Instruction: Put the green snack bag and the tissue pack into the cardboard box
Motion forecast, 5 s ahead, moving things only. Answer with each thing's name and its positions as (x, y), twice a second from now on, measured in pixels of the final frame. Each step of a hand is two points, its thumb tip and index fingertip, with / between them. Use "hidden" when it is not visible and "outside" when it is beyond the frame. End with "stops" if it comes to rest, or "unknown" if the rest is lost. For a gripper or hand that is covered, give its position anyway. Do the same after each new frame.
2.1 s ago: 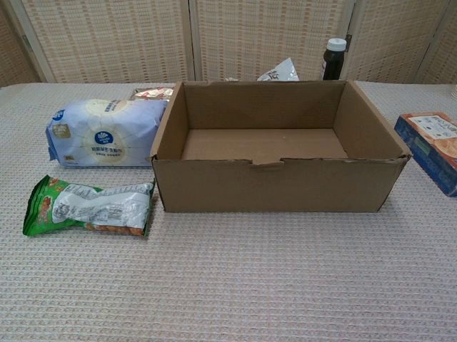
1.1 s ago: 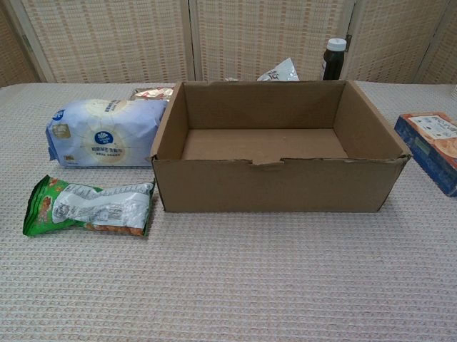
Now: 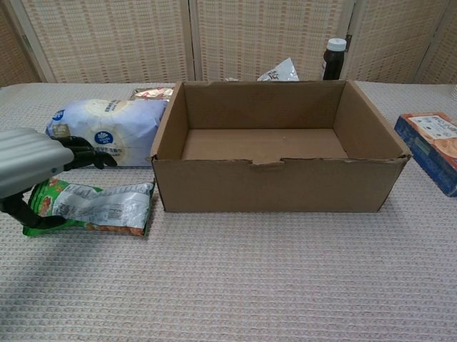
green snack bag: (89, 207) (89, 207) (89, 207) (81, 207) (71, 196) (50, 100) (149, 24) (271, 43) (287, 89) (252, 156) (252, 156)
five-fingered robot hand: (64, 220)/(116, 165) (70, 225)/(121, 166) (76, 224)/(121, 170) (72, 227)/(98, 186) (63, 208)/(84, 171) (29, 114)/(51, 67) (133, 33)/(156, 8) (260, 56)/(284, 9) (280, 72)/(309, 15) (225, 89)/(266, 21) (145, 93)/(184, 37)

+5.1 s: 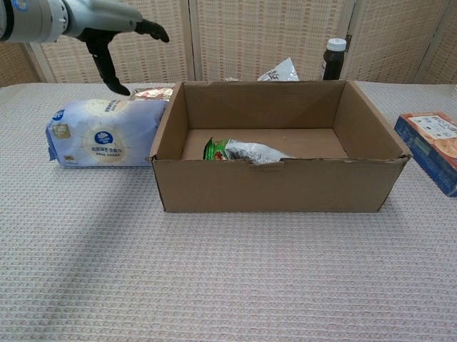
green snack bag: (251, 156) (251, 156) (251, 156) (251, 156) (251, 156) (251, 156) (251, 156) (251, 156) (250, 157) (244, 163) (243, 163)
light blue tissue pack: (106, 133) (106, 133) (106, 133) (106, 135) (97, 135) (86, 90) (150, 41) (232, 11) (286, 50) (267, 128) (279, 129)
five-fingered robot hand: (129, 93)/(167, 41) (112, 121)/(147, 74) (99, 131)/(130, 89) (95, 137)/(122, 98) (87, 136)/(110, 100) (76, 89)/(99, 52) (143, 37)/(166, 18) (224, 5)/(247, 0) (266, 29)/(295, 0) (237, 45)/(276, 0) outside

